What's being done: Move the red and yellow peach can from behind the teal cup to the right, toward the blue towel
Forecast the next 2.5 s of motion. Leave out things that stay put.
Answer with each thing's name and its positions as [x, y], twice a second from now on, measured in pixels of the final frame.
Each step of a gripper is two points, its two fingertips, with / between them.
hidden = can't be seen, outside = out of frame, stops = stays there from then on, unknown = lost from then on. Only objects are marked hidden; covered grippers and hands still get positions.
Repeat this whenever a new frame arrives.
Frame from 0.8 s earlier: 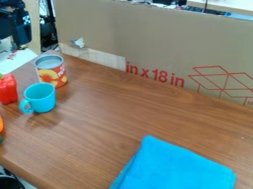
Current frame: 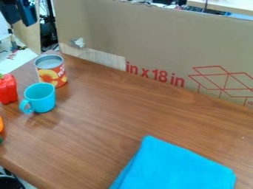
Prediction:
red and yellow peach can: [51, 71] [51, 71] [51, 71] [55, 74] [76, 88] [97, 102]
black robot gripper: [13, 23]/[30, 25] [3, 34]/[19, 37] [6, 48]/[22, 52] [16, 60]/[31, 64] [43, 75]/[57, 79] [69, 91]/[84, 94]

